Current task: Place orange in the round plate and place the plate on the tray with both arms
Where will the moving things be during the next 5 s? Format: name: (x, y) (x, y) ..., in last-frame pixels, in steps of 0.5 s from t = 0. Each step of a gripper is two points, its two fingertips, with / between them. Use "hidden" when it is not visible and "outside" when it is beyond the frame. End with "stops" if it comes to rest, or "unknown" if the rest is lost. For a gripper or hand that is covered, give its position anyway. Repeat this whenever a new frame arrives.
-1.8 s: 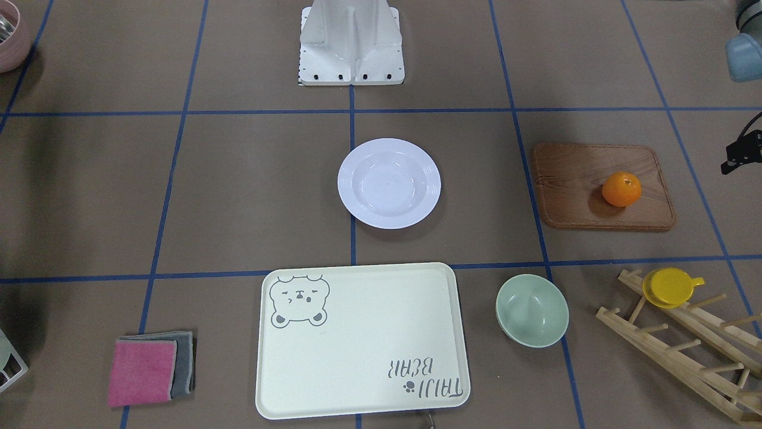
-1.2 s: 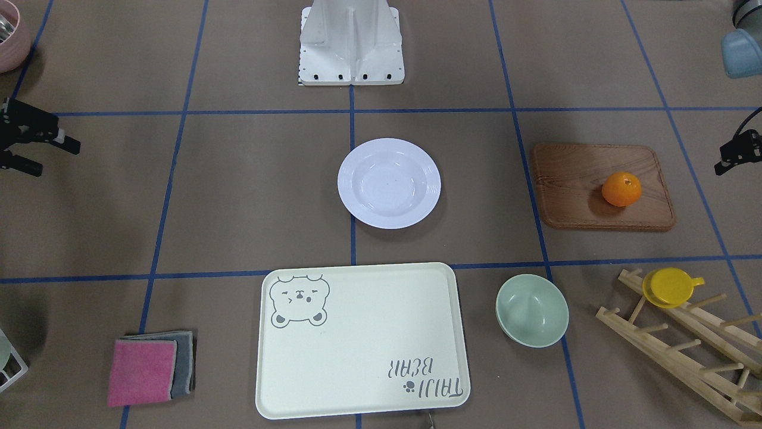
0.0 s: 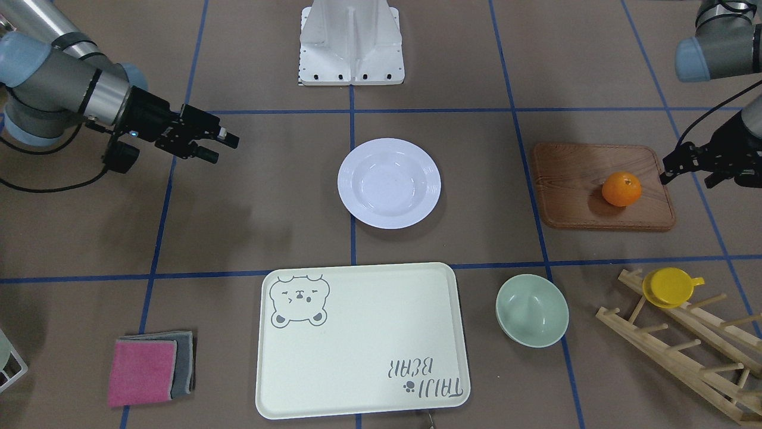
orange: (621, 189) (621, 189) (621, 189) (620, 189) (619, 189) (600, 192) (538, 187) (454, 170) (414, 153) (404, 155) (401, 161)
robot's left gripper: (706, 185)/(664, 181) (670, 187)/(630, 185) (653, 186)/(615, 185) (648, 193)/(610, 192) (640, 194)/(605, 194) (624, 196)/(596, 196) (553, 194)/(523, 197) (462, 169)/(432, 173) (428, 154)/(397, 157) (422, 157)/(390, 160) (422, 159)/(389, 162)
robot's right gripper: (237, 144)/(218, 160) (283, 132)/(265, 148) (310, 130)/(291, 146) (313, 130)/(293, 146) (314, 130)/(294, 146) (318, 133)/(298, 148) (340, 149)/(319, 162) (348, 161)/(326, 173) (359, 167)/(336, 180) (361, 169)/(339, 181) (366, 167)/(343, 180)

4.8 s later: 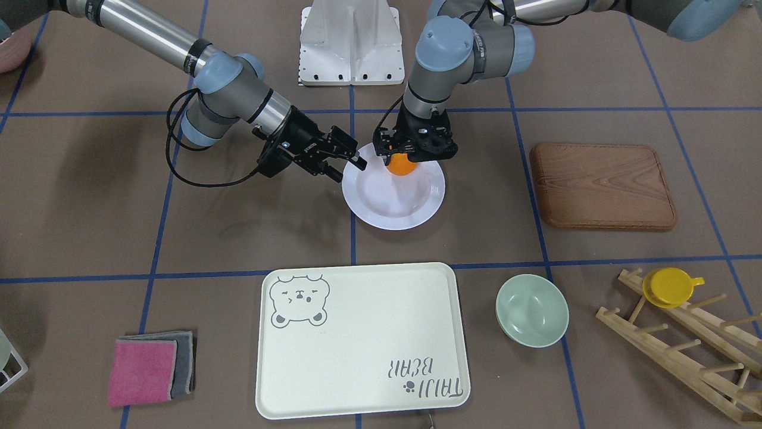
orange: (401, 160) (401, 164) (401, 168) (408, 169) (417, 169) (428, 198) (440, 230) (389, 311) (368, 340) (365, 340) (362, 336)
white round plate: (394, 185) (394, 185) (394, 185) (400, 184) (410, 184) (414, 206) (417, 230) (380, 293) (361, 319) (353, 325) (352, 323)
robot's left gripper: (421, 159)/(389, 162) (422, 159)/(390, 162) (428, 163)/(394, 165) (444, 167)/(407, 168) (466, 170)/(428, 170) (517, 178)/(477, 175) (569, 189)/(527, 184) (608, 201)/(563, 195) (615, 203)/(571, 197) stops
robot's right gripper: (364, 167)/(342, 180) (362, 170)/(339, 182) (359, 173)/(335, 183) (371, 174)/(348, 184) (372, 176)/(366, 179) (374, 176)/(373, 177) (378, 200)/(377, 200) (344, 259)/(344, 259) (326, 283)/(326, 283) (326, 284)/(324, 283) (335, 266)/(307, 261)

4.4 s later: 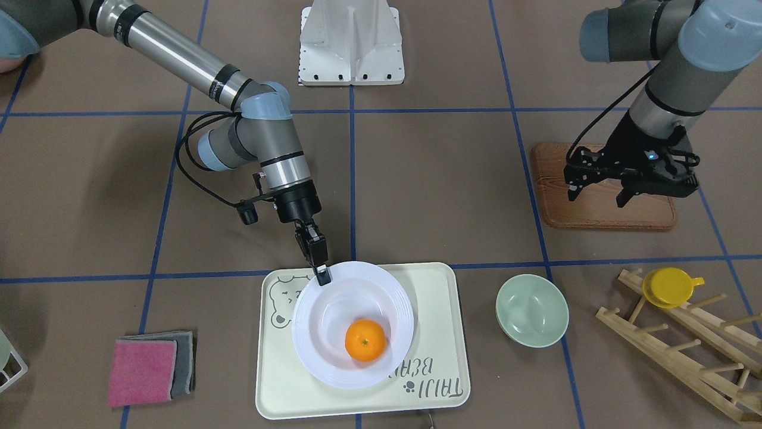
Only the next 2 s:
robot's left gripper: (617, 203)/(572, 197) (618, 203)/(573, 197) (624, 203)/(579, 196) (676, 199)/(629, 190) (720, 181)/(670, 170)
robot's right gripper: (326, 284)/(325, 283) (337, 275)/(317, 269) (293, 243)/(250, 245) (189, 251)/(135, 259) (64, 247)/(2, 255)

